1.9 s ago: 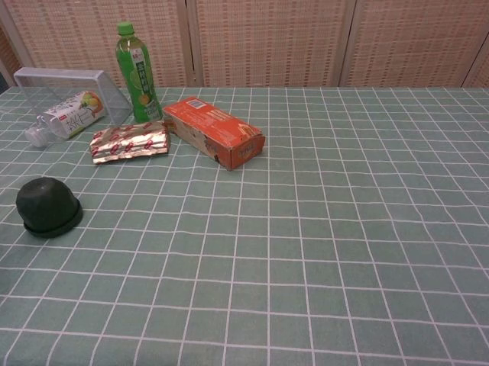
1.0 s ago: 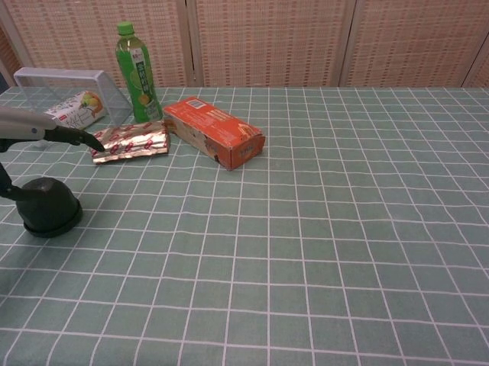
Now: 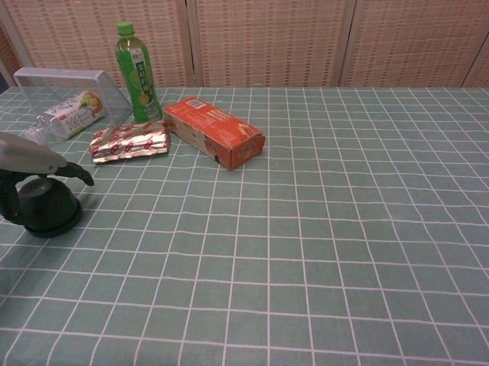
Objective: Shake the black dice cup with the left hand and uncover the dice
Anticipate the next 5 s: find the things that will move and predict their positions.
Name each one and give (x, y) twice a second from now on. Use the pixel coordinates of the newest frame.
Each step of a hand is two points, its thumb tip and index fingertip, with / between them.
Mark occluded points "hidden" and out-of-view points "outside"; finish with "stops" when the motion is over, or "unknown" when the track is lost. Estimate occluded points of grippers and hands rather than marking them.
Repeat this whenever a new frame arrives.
black dice cup: (47, 204) (47, 204) (47, 204) (47, 204) (46, 206) (42, 207) (40, 208) (40, 207) (46, 192) (65, 145) (73, 98)
black round dice tray: (53, 217) (53, 217) (53, 217) (53, 217) (51, 218) (47, 219) (45, 220) (46, 218) (55, 204) (83, 154) (100, 104)
left robot hand: (31, 221)/(92, 184) (33, 221)/(94, 184) (35, 224)/(88, 195) (34, 223)/(81, 197) (35, 227)/(86, 197) (34, 228)/(79, 204) (32, 230)/(76, 205) (32, 229)/(76, 202) (41, 215)/(82, 186) (65, 159)/(99, 131) (78, 104)/(106, 77)

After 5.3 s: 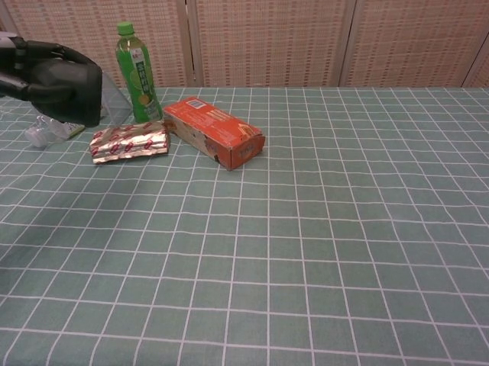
black dice cup: (64, 89) (34, 142) (22, 164) (75, 151) (72, 178) (74, 191) (80, 199) (86, 201) (89, 198) stops
black round dice tray: (92, 95) (45, 151) (26, 172) (89, 163) (84, 190) (85, 201) (88, 208) (91, 210) (93, 208) stops
left robot hand: (69, 95)/(98, 69) (37, 162)/(64, 132) (22, 181)/(46, 157) (75, 170)/(108, 140) (71, 198)/(106, 167) (73, 214)/(109, 181) (80, 223)/(123, 182) (86, 227)/(135, 183) (89, 224)/(139, 180) (82, 212)/(133, 168) (76, 206)/(123, 167)

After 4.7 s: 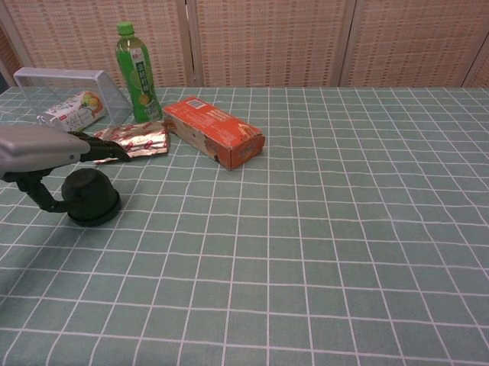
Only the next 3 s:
black dice cup: (90, 195) (90, 196) (91, 195) (87, 175) (62, 173) (49, 182) (50, 182)
left robot hand: (77, 204)/(129, 159) (75, 208)/(118, 174) (75, 207)/(114, 179) (72, 186)/(109, 157) (47, 184)/(83, 155) (31, 191)/(71, 156) outside

